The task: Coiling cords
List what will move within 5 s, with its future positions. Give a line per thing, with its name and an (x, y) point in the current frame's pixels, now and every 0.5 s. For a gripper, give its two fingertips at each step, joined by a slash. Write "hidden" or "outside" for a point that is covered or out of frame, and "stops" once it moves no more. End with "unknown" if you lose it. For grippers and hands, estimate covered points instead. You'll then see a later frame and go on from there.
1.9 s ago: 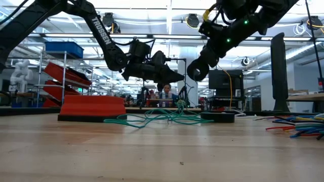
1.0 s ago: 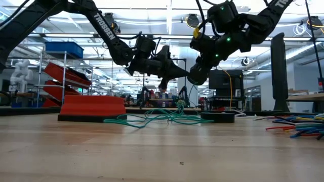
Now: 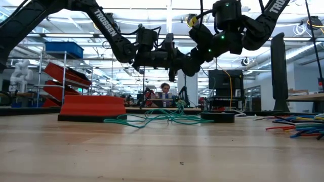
black spool: (190, 66) (188, 52) (190, 36) (187, 31) (187, 24) (183, 22) (182, 20) (181, 19) (181, 16) (180, 12) (180, 11)
robot's left gripper: (197, 60)/(197, 59) (197, 52)/(197, 51) (190, 50)/(189, 50) (192, 45)/(192, 44) (190, 49)/(187, 45) (186, 52)/(183, 47) (193, 44)/(189, 40) (196, 42)/(193, 38) (194, 41)/(192, 38) (196, 41)/(194, 38) (196, 44)/(194, 42)
robot's right gripper: (190, 59)/(190, 59) (192, 45)/(192, 45) (192, 30)/(192, 30) (191, 26)/(191, 26) (191, 17)/(191, 17) (187, 15)/(187, 15) (186, 14)/(186, 14) (185, 13)/(185, 13) (186, 9)/(186, 9) (185, 7)/(185, 7) (185, 5)/(185, 5)

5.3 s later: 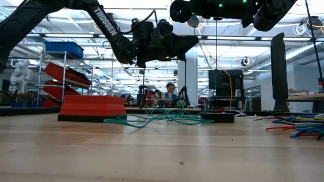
black spool: (180, 11) (180, 12) (180, 14) (183, 17) (196, 39) (208, 62) (210, 71) (204, 65) (198, 50) (193, 33) (188, 18)
robot's left gripper: (199, 39)/(197, 38) (197, 42)/(196, 41) (197, 49)/(197, 49) (191, 63)/(191, 63) (190, 66)/(190, 66) (191, 69)/(191, 69) (196, 64)/(196, 64) (204, 57)/(204, 57) (207, 43)/(207, 43) (204, 26)/(204, 26) (200, 16)/(200, 16)
robot's right gripper: (185, 5)/(185, 5) (185, 5)/(185, 5) (182, 8)/(182, 8) (185, 9)/(185, 9) (197, 37)/(197, 37) (206, 54)/(206, 54) (207, 64)/(207, 64) (201, 56)/(201, 56) (199, 44)/(199, 44) (196, 30)/(196, 30) (194, 11)/(194, 11)

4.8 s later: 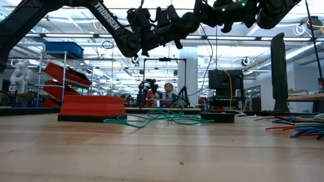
black spool: (190, 23) (187, 12) (190, 1) (187, 0) (185, 0) (183, 0) (186, 15) (192, 36) (198, 51) (195, 60) (190, 61)
robot's left gripper: (202, 20)/(202, 19) (197, 16)/(197, 16) (196, 22)/(196, 21) (199, 23)/(198, 22) (202, 30)/(201, 28) (200, 36)/(199, 36) (189, 47)/(189, 47) (182, 53)/(182, 53) (182, 56)/(182, 56) (187, 53)/(187, 53) (182, 52)/(182, 52)
robot's right gripper: (195, 18)/(195, 18) (193, 6)/(193, 6) outside outside outside outside outside (191, 29)/(191, 29) (199, 44)/(199, 44) (196, 55)/(196, 55) (191, 55)/(191, 55)

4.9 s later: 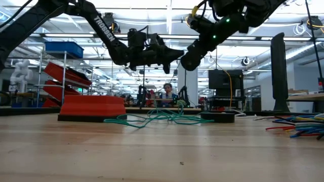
black spool: (190, 62) (188, 59) (184, 43) (188, 48) (192, 52) (190, 51) (188, 49) (187, 43) (185, 42) (182, 44) (180, 47)
robot's left gripper: (184, 52)/(184, 52) (177, 58)/(177, 58) (173, 64)/(173, 64) (172, 63)/(172, 63) (177, 58)/(177, 58) (181, 45)/(181, 45) (193, 46)/(193, 46) (199, 39)/(199, 38) (194, 49)/(194, 48) (185, 64)/(185, 63) (180, 77)/(180, 76)
robot's right gripper: (191, 54)/(191, 54) (189, 52)/(189, 52) (189, 38)/(189, 38) (193, 40)/(193, 40) (197, 47)/(197, 47) (199, 54)/(199, 54) (198, 50)/(198, 50) (194, 44)/(194, 44) (190, 38)/(190, 38) (186, 40)/(186, 40) (187, 48)/(187, 48)

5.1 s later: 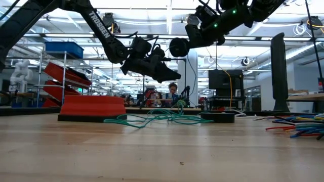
robot's left gripper: (180, 77)/(180, 76) (180, 77)/(180, 76) (179, 75)/(179, 74) (179, 83)/(178, 82) (163, 102)/(162, 98) (163, 91)/(162, 88) (155, 83)/(157, 82) (160, 79)/(160, 74) (172, 90)/(173, 86) (172, 103)/(174, 100) (173, 101)/(176, 99)

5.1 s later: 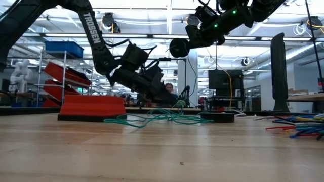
robot's left gripper: (174, 103)/(177, 101) (172, 108)/(175, 106) (172, 110)/(176, 109) (172, 104)/(175, 101) (173, 106)/(175, 104) (173, 105)/(174, 102) (172, 104)/(173, 100) (171, 102)/(171, 99) (174, 86)/(175, 83) (176, 84)/(177, 81) (176, 84)/(177, 81)

